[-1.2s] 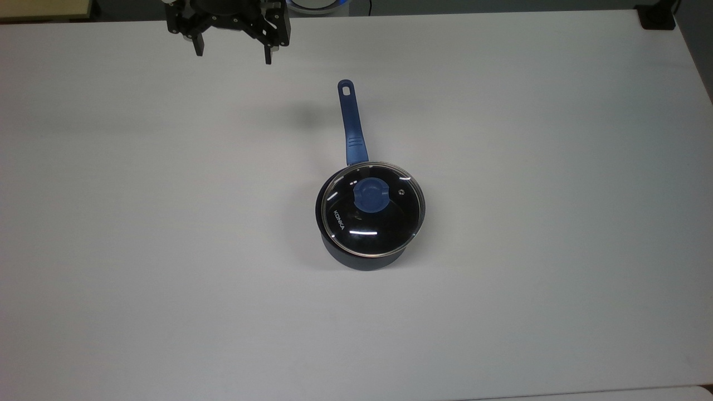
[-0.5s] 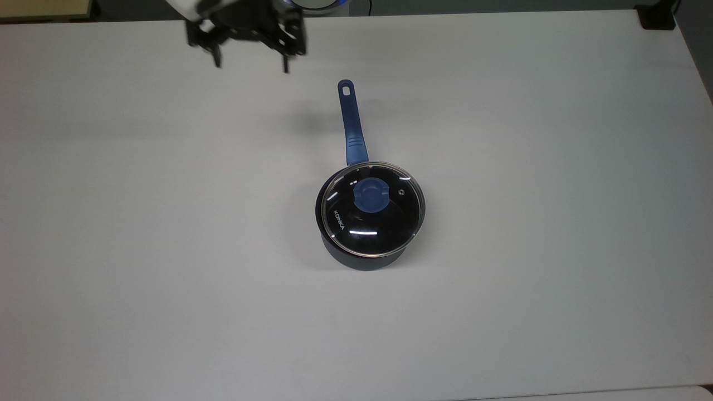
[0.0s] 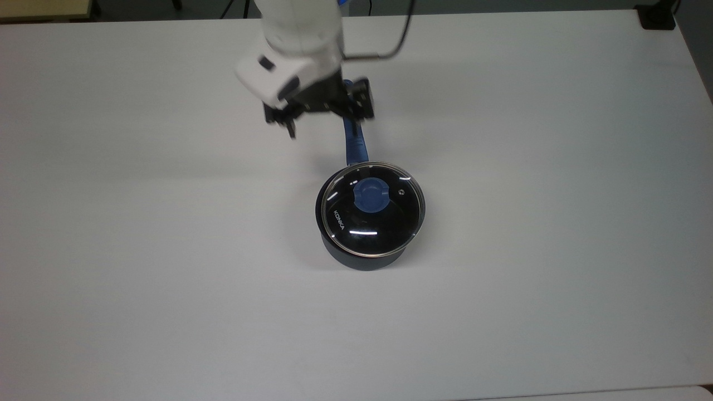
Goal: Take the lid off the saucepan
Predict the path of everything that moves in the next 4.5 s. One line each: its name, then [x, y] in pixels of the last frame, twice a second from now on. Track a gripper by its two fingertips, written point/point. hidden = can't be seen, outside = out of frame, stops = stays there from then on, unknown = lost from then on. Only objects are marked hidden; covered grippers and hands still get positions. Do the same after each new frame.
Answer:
glass lid with blue knob: [373, 208] [373, 208] [373, 208] [374, 209] [373, 209] [346, 201] [251, 178] [221, 193] [226, 205] [226, 205]
black robot gripper: [293, 137]/[356, 136] [323, 189]/[386, 186] [331, 192]/[393, 190] [343, 198]/[400, 198] [349, 203]/[393, 203] [323, 196]/[366, 196] [229, 174]/[271, 173] [199, 191]/[239, 191] [203, 195]/[250, 196] [204, 183]/[262, 184]

